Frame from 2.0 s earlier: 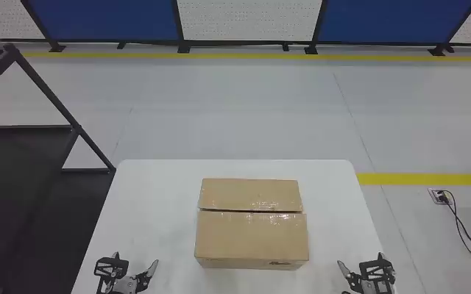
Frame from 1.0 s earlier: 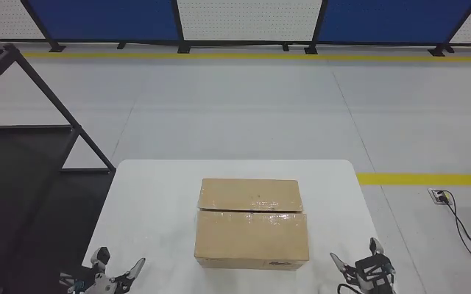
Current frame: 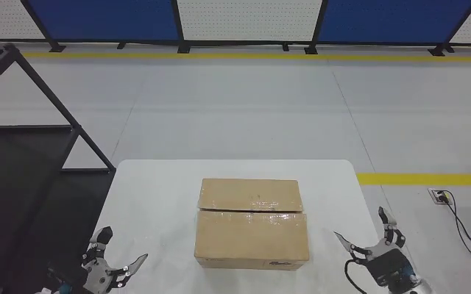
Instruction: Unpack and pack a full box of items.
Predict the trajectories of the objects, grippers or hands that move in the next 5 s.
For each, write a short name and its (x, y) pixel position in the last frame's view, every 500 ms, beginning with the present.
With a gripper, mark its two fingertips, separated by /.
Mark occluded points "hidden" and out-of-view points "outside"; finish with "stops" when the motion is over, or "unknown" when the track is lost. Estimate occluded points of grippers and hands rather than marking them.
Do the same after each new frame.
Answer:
left gripper: (110, 226)/(147, 254) (127, 219)/(158, 256) (126, 222)/(155, 263) (126, 225)/(152, 271) (131, 227)/(153, 276) (137, 222)/(156, 271) (143, 215)/(160, 264) (140, 210)/(157, 255) (143, 210)/(160, 254) stops
right gripper: (334, 232)/(380, 207) (346, 243)/(393, 213) (340, 254)/(378, 232) (334, 265)/(362, 251) (331, 259)/(346, 252) (319, 242)/(327, 238) (305, 221)/(308, 220) (309, 222)/(313, 215) (313, 222)/(320, 208) (312, 222)/(320, 206) (311, 223)/(315, 207)

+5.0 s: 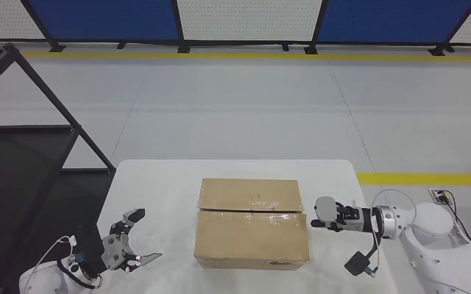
brown cardboard box: (252, 224) (251, 225) (249, 225) (249, 225) (249, 225) (249, 225) (249, 225) (249, 229) (249, 232) stops
left gripper: (144, 210)/(162, 254) (144, 210)/(162, 254) (144, 210)/(162, 254) (144, 210)/(162, 254) (138, 197)/(163, 236) (148, 198)/(174, 237) (154, 190)/(180, 229) (166, 197)/(189, 239) (177, 204)/(198, 249) (192, 240)/(199, 293) (187, 239)/(199, 290)
right gripper: (311, 223)/(315, 207) (303, 224)/(311, 207) (298, 220)/(319, 198) (297, 235)/(315, 215) (303, 261)/(320, 234) (313, 265)/(320, 220) (312, 264)/(316, 213) (304, 276)/(301, 223) (296, 288)/(286, 234) (301, 293)/(285, 245) (298, 290)/(284, 235)

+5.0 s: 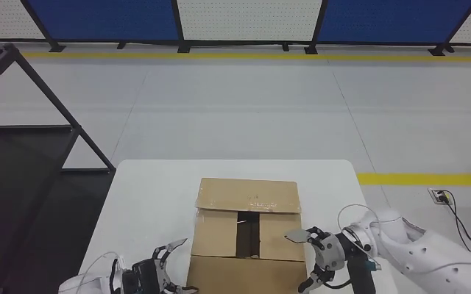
left gripper: (187, 239)/(199, 290) (186, 237)/(199, 286) (184, 236)/(199, 283) (182, 236)/(199, 282) (181, 235)/(197, 280) (181, 234)/(198, 277) (181, 236)/(198, 279) (180, 237)/(196, 281) (178, 237)/(194, 281) (176, 237)/(191, 280) (171, 236)/(188, 280)
right gripper: (298, 290)/(284, 235) (295, 267)/(291, 214) (291, 243)/(297, 192) (286, 229)/(297, 180) (280, 229)/(291, 181) (283, 225)/(291, 183) (290, 219)/(297, 182) (292, 211)/(302, 174) (292, 202)/(303, 166) (292, 194)/(304, 159) (288, 187)/(301, 152)

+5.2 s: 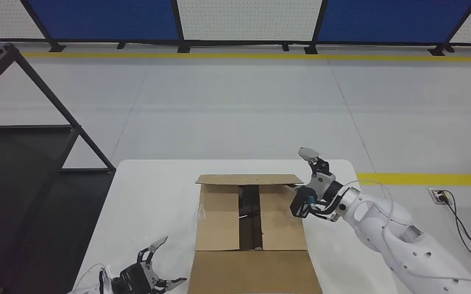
brown cardboard box: (252, 232) (252, 232) (251, 227) (251, 222) (251, 220) (251, 220) (251, 220) (251, 221) (251, 224) (251, 226) (251, 228)
left gripper: (168, 236)/(186, 279) (167, 237)/(185, 280) (157, 238)/(177, 279) (146, 239)/(169, 279) (145, 237)/(167, 277) (139, 238)/(163, 278) stops
right gripper: (286, 184)/(299, 150) (281, 179)/(300, 146) (279, 167)/(297, 134) (277, 155)/(294, 122) (280, 153)/(298, 120) (276, 149)/(292, 118) (275, 152)/(290, 121) (278, 152)/(295, 122) (279, 155)/(297, 126) (275, 159)/(290, 130) (271, 163)/(283, 133)

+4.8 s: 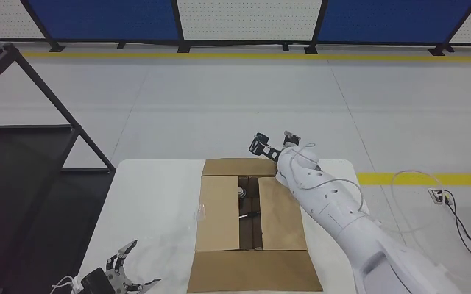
left gripper: (137, 240)/(160, 279) (137, 242)/(161, 281) (137, 243)/(161, 282) (135, 243)/(160, 282) (135, 243)/(160, 282) (135, 242)/(160, 281) (136, 243)/(160, 282) (138, 227)/(165, 268) (145, 218)/(166, 259) (153, 208)/(167, 249) (156, 202)/(171, 240)
right gripper: (272, 162)/(285, 132) (269, 165)/(281, 134) (268, 167)/(278, 136) (265, 162)/(276, 131) (260, 148)/(274, 117) (252, 140)/(269, 107) (256, 145)/(272, 110) (253, 143)/(272, 108) (266, 155)/(286, 118) (278, 167)/(300, 128) (276, 179)/(292, 136)

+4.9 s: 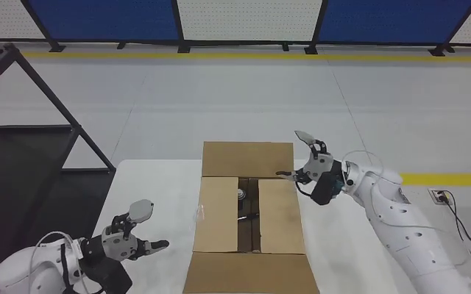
left gripper: (152, 204)/(169, 243) (171, 196)/(181, 228) (168, 195)/(182, 225) (167, 193)/(184, 222) (181, 182)/(194, 215) (186, 180)/(198, 214) (199, 172)/(206, 205) (163, 181)/(178, 212) (141, 186)/(162, 216) (117, 184)/(142, 213) (95, 188)/(125, 213)
right gripper: (276, 173)/(295, 131) (277, 203)/(280, 157) (270, 211)/(272, 163) (273, 219)/(273, 169) (284, 225)/(283, 178) (283, 226)/(282, 180) (283, 227)/(284, 187) (263, 230)/(255, 197) (254, 228)/(244, 199) (237, 219)/(227, 201) (232, 213)/(220, 202)

